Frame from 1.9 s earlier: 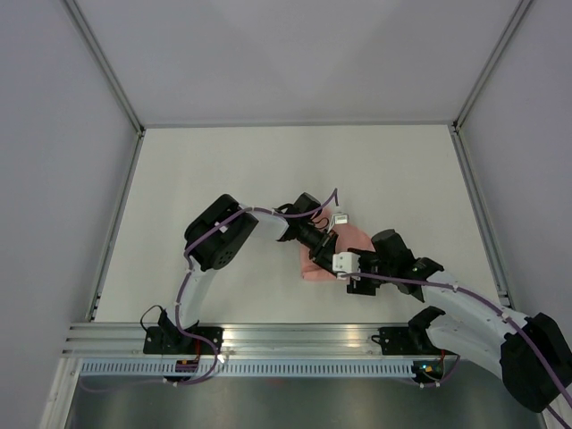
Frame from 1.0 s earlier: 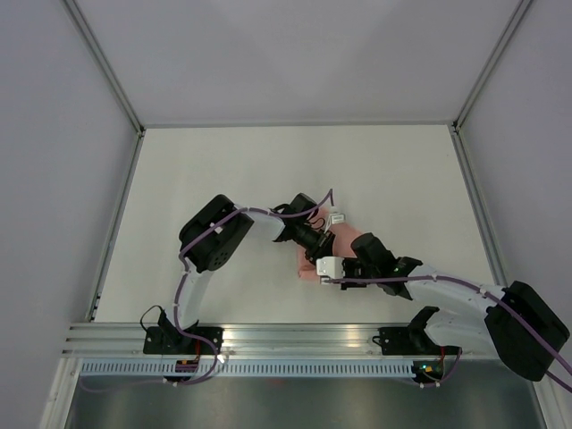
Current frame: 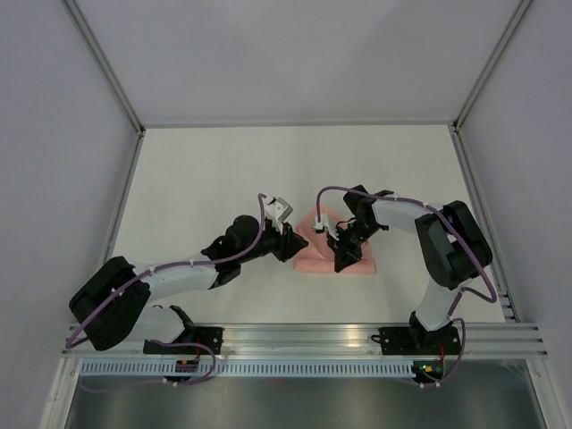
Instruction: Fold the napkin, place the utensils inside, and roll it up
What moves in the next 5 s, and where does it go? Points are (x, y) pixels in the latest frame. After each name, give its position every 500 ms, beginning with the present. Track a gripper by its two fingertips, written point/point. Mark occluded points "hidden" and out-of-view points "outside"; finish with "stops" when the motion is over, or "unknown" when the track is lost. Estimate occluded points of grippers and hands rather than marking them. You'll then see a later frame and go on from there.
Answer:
pink cloth napkin: (333, 247) (336, 252) (338, 255) (338, 255) (340, 255) (341, 258) (340, 259) (336, 260) (334, 260) (333, 260) (332, 256)
robot's left gripper: (304, 238)/(308, 241) (328, 264)/(332, 273) (336, 267)/(339, 283) (336, 268)/(338, 282) (338, 275)/(340, 281) (341, 276)/(342, 281) (337, 274)/(338, 278) (334, 276)/(335, 278) (333, 278)/(334, 279) (334, 278)/(335, 278) (329, 267)/(333, 268)
robot's right gripper: (335, 269)/(335, 269) (337, 275)/(337, 275) (341, 280)/(341, 280) (341, 280)/(341, 280) (342, 280)/(342, 280) (344, 271)/(344, 264) (357, 252)/(360, 239) (348, 283)/(349, 263) (340, 285)/(340, 267) (340, 281)/(340, 274) (337, 273)/(337, 273)

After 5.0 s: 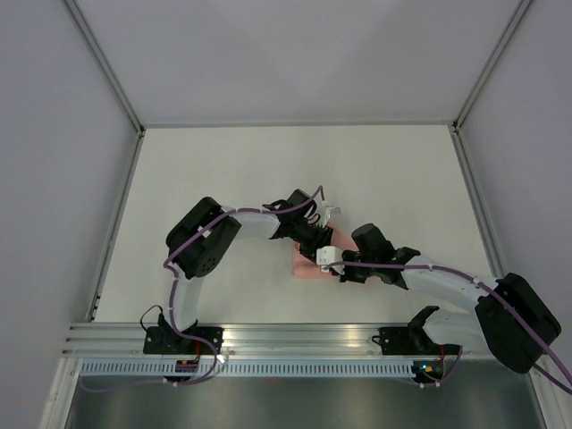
robot's left gripper: (329, 267)/(333, 268) (308, 228)/(312, 231) (310, 252)/(316, 259) (323, 266)/(329, 283) (330, 262)/(333, 279) (336, 269)/(337, 274) (338, 267)/(339, 272) (335, 263)/(335, 266) (328, 267)/(329, 269) (326, 272)/(327, 273) (324, 262)/(326, 264)
robot's right gripper: (337, 273)/(337, 273) (337, 270)/(337, 270) (337, 267)/(337, 267) (339, 271)/(339, 271) (339, 273)/(339, 273) (341, 272)/(341, 272) (344, 261)/(345, 253) (360, 254)/(364, 238) (345, 280)/(345, 259) (336, 278)/(336, 267) (338, 273)/(338, 270)

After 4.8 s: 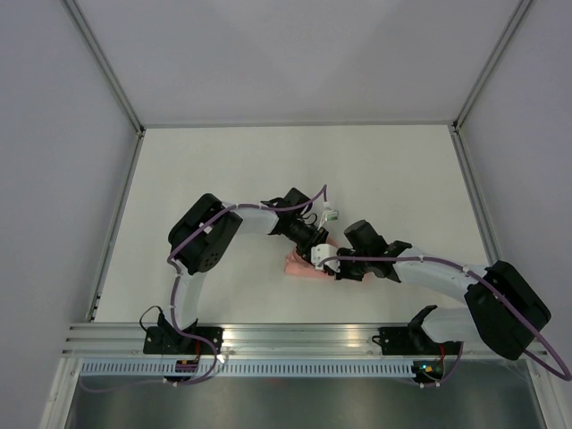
robot's left gripper: (325, 268)/(327, 270) (316, 230)/(321, 234) (302, 245)/(308, 252) (326, 263)/(331, 280) (327, 261)/(330, 272) (334, 267)/(334, 267) (337, 265)/(337, 265) (338, 260)/(338, 260) (336, 266)/(336, 266) (334, 269)/(334, 270) (321, 242)/(324, 246)
robot's right gripper: (337, 274)/(336, 271) (339, 269)/(339, 266) (338, 268)/(338, 266) (338, 271)/(338, 270) (339, 272)/(339, 271) (342, 272)/(343, 269) (350, 243)/(354, 233) (365, 250)/(370, 232) (348, 276)/(350, 253) (342, 271)/(342, 266) (341, 268)/(341, 266)

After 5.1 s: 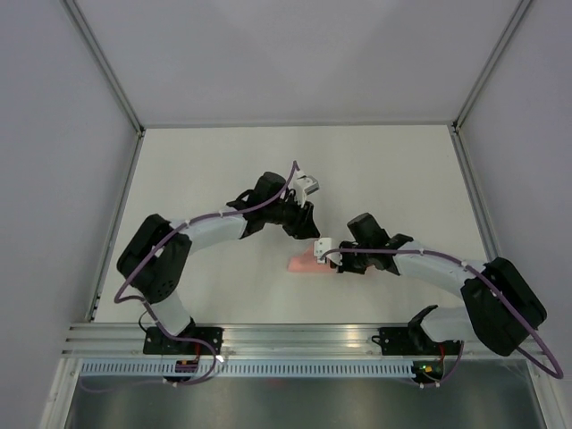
pink cloth napkin: (329, 260) (331, 254) (329, 254) (329, 255) (336, 259) (344, 262) (343, 261) (340, 259) (338, 264) stops
robot's left gripper: (315, 230)/(319, 235) (299, 240)/(306, 247) (320, 256)/(326, 271) (322, 254)/(325, 268) (326, 260)/(326, 260) (334, 262)/(334, 262) (335, 259)/(335, 259) (336, 258)/(336, 258) (336, 265)/(336, 265) (330, 264)/(334, 267) (310, 237)/(316, 242)
robot's right gripper: (340, 266)/(340, 264) (338, 261)/(338, 259) (338, 260)/(338, 259) (338, 261)/(338, 260) (338, 266)/(339, 260) (348, 244)/(352, 229) (367, 235)/(375, 216) (353, 276)/(355, 252) (345, 273)/(346, 253) (344, 267)/(344, 263) (341, 267)/(341, 264)

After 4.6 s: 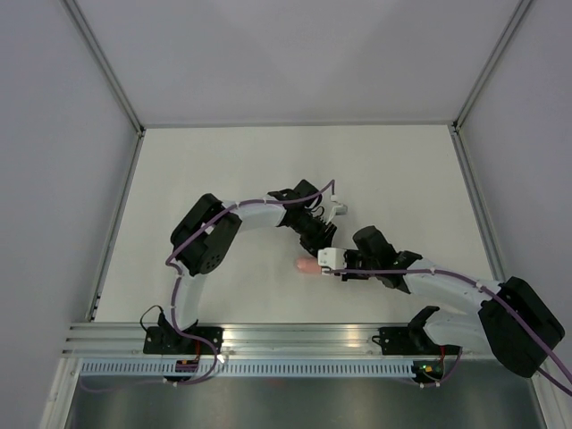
pink cloth napkin: (334, 265) (335, 263) (336, 260) (336, 257) (334, 257) (336, 258) (340, 259) (339, 249) (333, 231) (322, 219) (312, 208)
robot's left gripper: (326, 259)/(330, 264) (303, 232)/(310, 238) (301, 245)/(309, 254) (314, 256)/(321, 270) (324, 255)/(328, 272) (328, 258)/(329, 262) (331, 259)/(332, 263) (337, 251)/(340, 254) (328, 234)/(332, 237) (309, 216)/(313, 217) (308, 212)/(313, 212)
robot's right gripper: (343, 267)/(343, 263) (341, 266)/(341, 263) (339, 261)/(339, 258) (337, 260)/(337, 257) (337, 260)/(337, 258) (337, 261)/(337, 258) (340, 252)/(340, 240) (352, 206)/(359, 194) (367, 197)/(376, 185) (366, 198)/(375, 187) (366, 202)/(374, 190)

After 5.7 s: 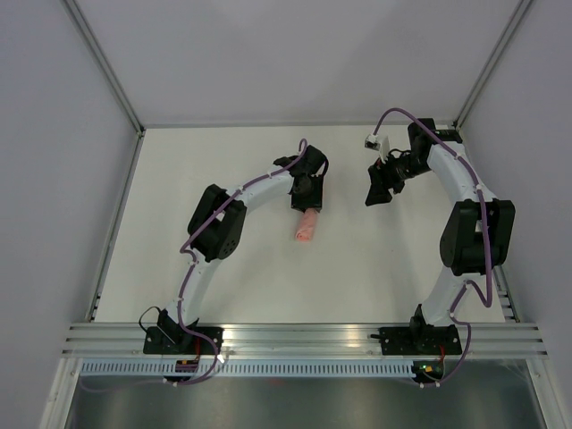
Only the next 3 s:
robot's left gripper: (305, 212)/(318, 212) (303, 213)/(318, 213) (300, 214)/(314, 214) (298, 213)/(314, 214) (299, 203)/(315, 204) (283, 185)/(300, 186) (257, 213)/(275, 217)
robot's right gripper: (366, 203)/(374, 191) (366, 205)/(374, 193) (366, 207)/(373, 196) (366, 209)/(373, 198) (366, 210)/(373, 199) (371, 207)/(382, 199) (393, 200)/(410, 192)

